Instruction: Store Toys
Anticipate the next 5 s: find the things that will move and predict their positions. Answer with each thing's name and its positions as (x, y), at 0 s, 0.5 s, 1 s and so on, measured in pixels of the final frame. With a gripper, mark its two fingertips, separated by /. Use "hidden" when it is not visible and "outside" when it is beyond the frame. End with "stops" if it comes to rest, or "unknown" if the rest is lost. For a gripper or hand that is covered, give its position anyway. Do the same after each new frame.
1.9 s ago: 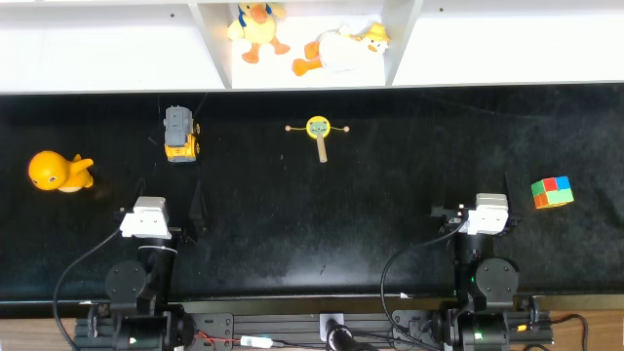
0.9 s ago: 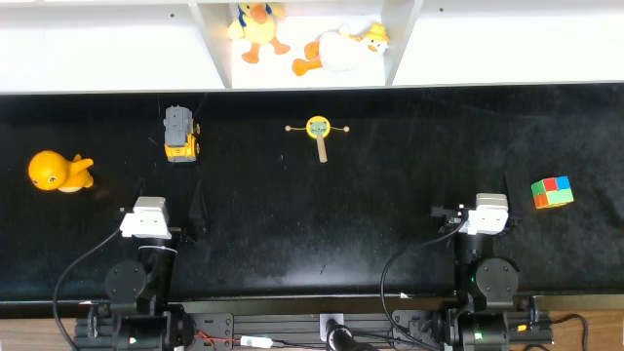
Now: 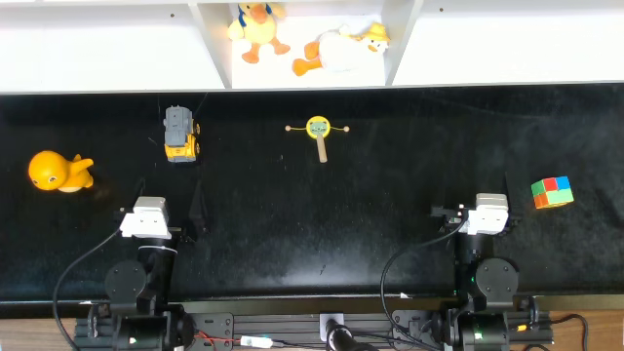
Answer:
yellow dinosaur toy: (60, 172) (60, 172) (60, 172) (60, 172) (60, 172) (60, 172) (60, 172) (52, 166) (60, 130) (65, 98) (59, 81)
robot's left gripper: (146, 179)/(199, 181) (146, 179)/(199, 181) (146, 179)/(198, 181) (112, 186)/(164, 175) (57, 165)/(113, 164) (14, 185)/(72, 177) (26, 184)/(73, 176) (46, 177)/(47, 177) (41, 141)/(43, 140) (58, 109)/(61, 108) (38, 78)/(41, 77)

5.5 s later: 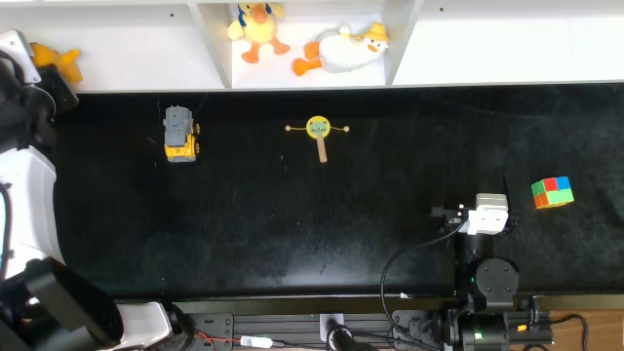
yellow dinosaur toy: (53, 63) (53, 60) (53, 56) (52, 50) stops
grey and yellow toy truck: (181, 135) (181, 135) (181, 135) (181, 135) (181, 135) (181, 135) (182, 135) (182, 136) (178, 146) (171, 117) (167, 80)
robot's left gripper: (44, 73)/(47, 72) (47, 68)/(52, 66) (40, 66)/(58, 59) (29, 78)/(78, 59) (56, 120)/(109, 104) (149, 153)/(195, 145) (160, 138)/(201, 134) (170, 138)/(192, 136) (165, 148)/(187, 146) (153, 142)/(176, 140) (152, 76)/(176, 75)

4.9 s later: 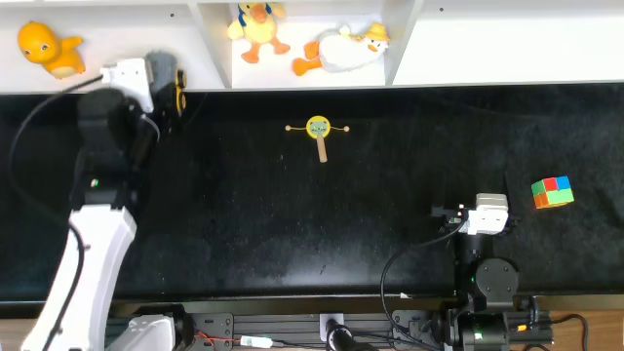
grey and yellow toy truck: (165, 86) (175, 56) stops
robot's left gripper: (148, 84)/(172, 83) (158, 56)/(182, 54) (140, 95)/(191, 92) (129, 173)/(182, 168) (139, 182)/(191, 179) stops
robot's right gripper: (443, 172)/(501, 174) (443, 172)/(500, 174) (443, 172)/(500, 174) (443, 172)/(500, 174) (443, 172)/(500, 174) (443, 172)/(500, 174) (421, 182)/(474, 174) (362, 159)/(410, 157) (305, 156)/(350, 151) (306, 158)/(348, 153) (319, 154)/(332, 153)

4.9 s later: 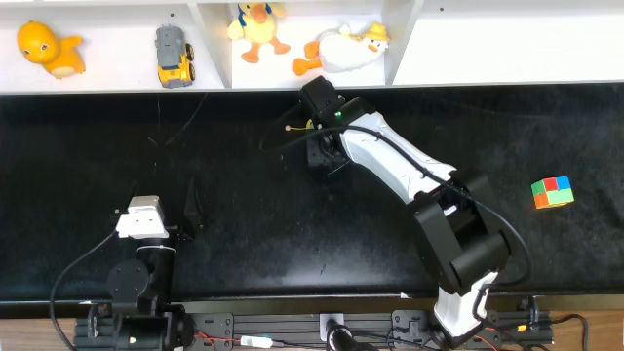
yellow rattle drum: (319, 136) (337, 126) (435, 105) (460, 84) (440, 50) (435, 44) stops
robot's right gripper: (315, 154)/(337, 152) (326, 156)/(331, 156) (431, 131)/(436, 132) (454, 113)/(459, 113) (436, 66)/(442, 66) (427, 80)/(447, 79) (433, 177)/(486, 176) (430, 176)/(483, 175) (495, 176)/(552, 167) (514, 191)/(564, 181) (547, 211)/(600, 207)

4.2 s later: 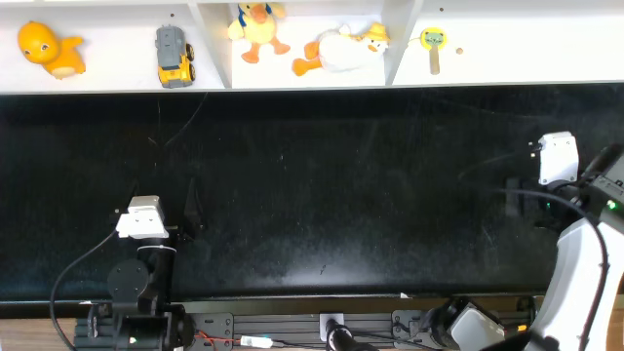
multicoloured puzzle cube: hidden hidden hidden (552, 192) (552, 192) (557, 188) (556, 156) (550, 108) (544, 60) (536, 55) (536, 55)
robot's right gripper: (506, 187)/(559, 180) (528, 198)/(579, 190) (538, 207)/(588, 204) (542, 195)/(587, 195) (537, 193)/(572, 193) (541, 191)/(565, 192) (555, 147)/(583, 150) (552, 81)/(579, 83) (526, 53)/(567, 57) (514, 85)/(567, 91) (437, 152)/(492, 145)

